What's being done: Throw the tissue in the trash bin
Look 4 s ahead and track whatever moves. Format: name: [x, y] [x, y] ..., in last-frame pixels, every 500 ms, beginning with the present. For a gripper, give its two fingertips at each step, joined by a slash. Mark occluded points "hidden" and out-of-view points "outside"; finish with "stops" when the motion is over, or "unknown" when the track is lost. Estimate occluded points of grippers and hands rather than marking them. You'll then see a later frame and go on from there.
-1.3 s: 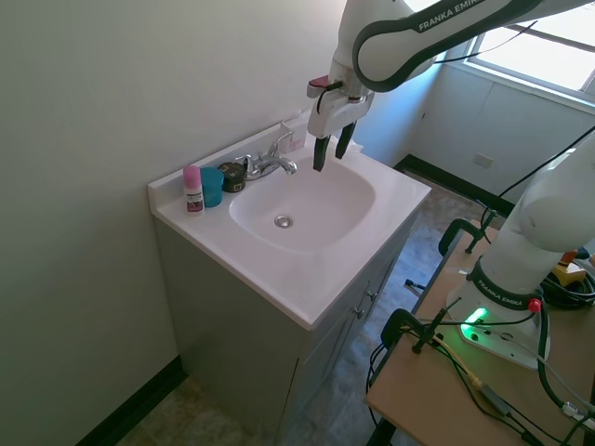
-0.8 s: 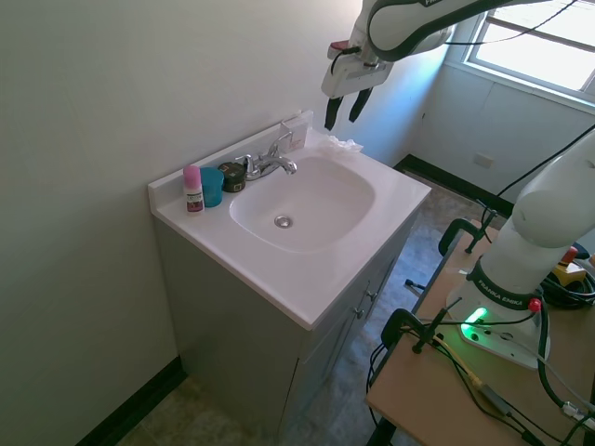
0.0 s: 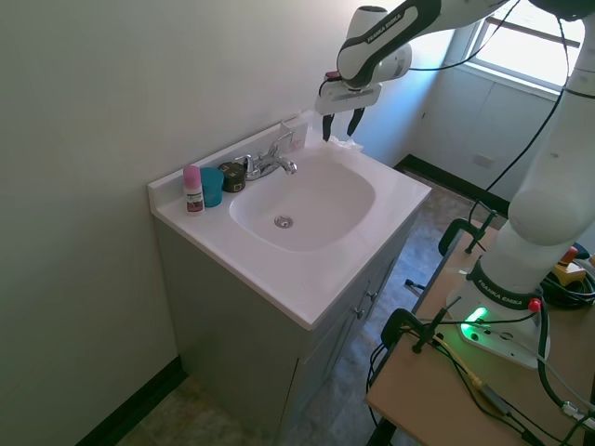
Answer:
crumpled white tissue: [341, 145] [341, 145] [341, 145] [341, 146] [340, 147] [345, 136] [364, 130] [374, 152] hidden
robot gripper: [326, 141]/[350, 136] [322, 148]/[345, 143] [322, 152]/[345, 147] [327, 153]/[342, 149] [330, 152]/[339, 150] [336, 136]/[343, 135] [356, 126]/[363, 126] [367, 148]/[373, 147] [364, 156]/[370, 156]

